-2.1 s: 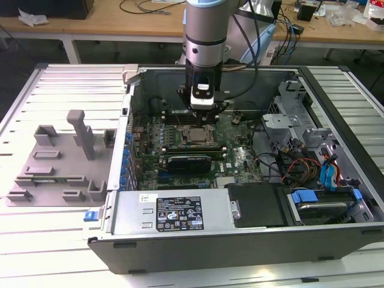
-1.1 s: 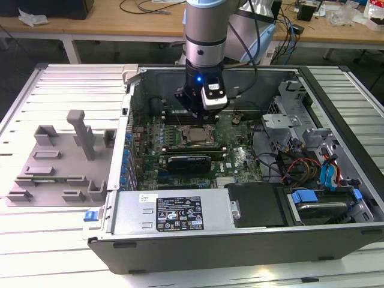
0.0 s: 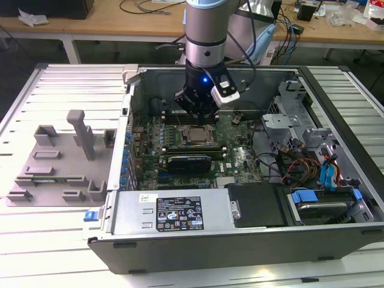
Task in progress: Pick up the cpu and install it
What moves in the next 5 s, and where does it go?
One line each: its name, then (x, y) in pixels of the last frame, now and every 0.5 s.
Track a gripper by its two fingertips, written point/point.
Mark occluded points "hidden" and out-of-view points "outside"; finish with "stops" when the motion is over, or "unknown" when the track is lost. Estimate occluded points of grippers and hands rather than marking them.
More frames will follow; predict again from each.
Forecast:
gripper: (201, 125)/(201, 125) (201, 124)/(201, 124) (201, 124)/(201, 124) (201, 124)/(201, 124) (198, 125)/(198, 125) (195, 125)/(195, 125) (195, 125)/(195, 125) (194, 125)/(194, 125) (191, 126)/(191, 126) (189, 131)/(189, 131) (188, 133)/(188, 133)

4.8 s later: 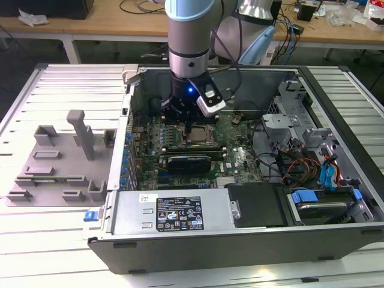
gripper: (189, 132)/(188, 132) (188, 133)/(188, 133) (187, 135)/(187, 135) (186, 135)/(185, 135) (185, 137)/(185, 137) (185, 137)/(185, 137) (185, 137)/(185, 137) (185, 135)/(185, 135) (186, 130)/(185, 130) (195, 130)/(195, 130) (202, 131)/(202, 131)

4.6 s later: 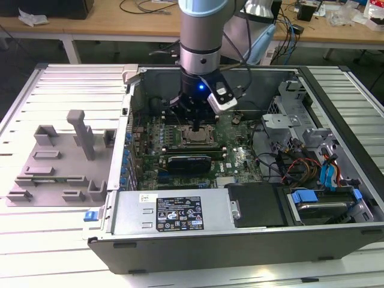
gripper: (198, 130)/(198, 130) (202, 131)/(202, 131) (202, 130)/(202, 130) (201, 128)/(201, 128) (201, 128)/(201, 128) (201, 128)/(201, 128) (200, 128)/(200, 128) (196, 128)/(196, 128) (191, 127)/(190, 127) (189, 127)/(189, 127) (189, 123)/(189, 123)

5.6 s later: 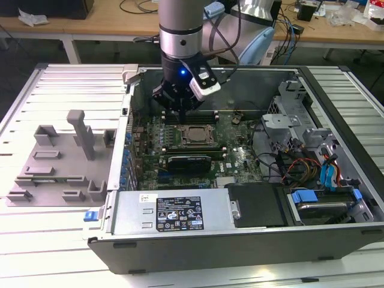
long metal CPU socket lever: (178, 120) (178, 120) (178, 120) (178, 120) (178, 120) (178, 120) (178, 120) (179, 120) (183, 119) (191, 120) (193, 120)
gripper: (184, 123)/(184, 123) (178, 122)/(178, 122) (177, 120)/(176, 120) (171, 118)/(171, 118) (168, 115)/(168, 115) (167, 110)/(167, 110) (167, 110)/(167, 110) (171, 112)/(171, 112) (181, 112)/(181, 112) (187, 113)/(186, 113) (188, 116)/(188, 116)

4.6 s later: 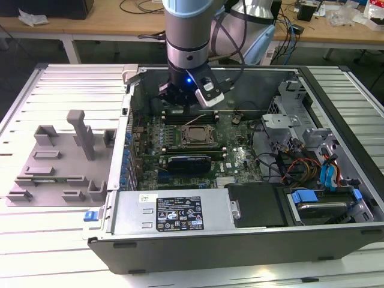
gripper: (187, 113)/(187, 113) (189, 118)/(189, 118) (191, 120)/(191, 120) (194, 120)/(194, 120) (195, 118)/(194, 118) (197, 119)/(197, 119) (199, 121)/(198, 121) (199, 120)/(199, 120) (199, 120)/(199, 120) (199, 121)/(199, 121) (200, 125)/(199, 125)

